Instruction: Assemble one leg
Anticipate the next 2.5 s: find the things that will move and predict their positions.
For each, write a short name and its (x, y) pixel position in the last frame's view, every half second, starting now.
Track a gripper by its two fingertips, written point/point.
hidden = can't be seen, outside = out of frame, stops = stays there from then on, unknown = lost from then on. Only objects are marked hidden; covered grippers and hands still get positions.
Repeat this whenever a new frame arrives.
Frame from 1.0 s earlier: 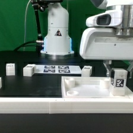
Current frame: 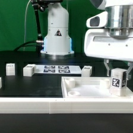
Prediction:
gripper: (114, 77)/(125, 78) (115, 76)/(123, 79) (110, 75)/(128, 80) (105, 75)/(132, 78) (107, 76)/(132, 76) (112, 77)/(127, 76)

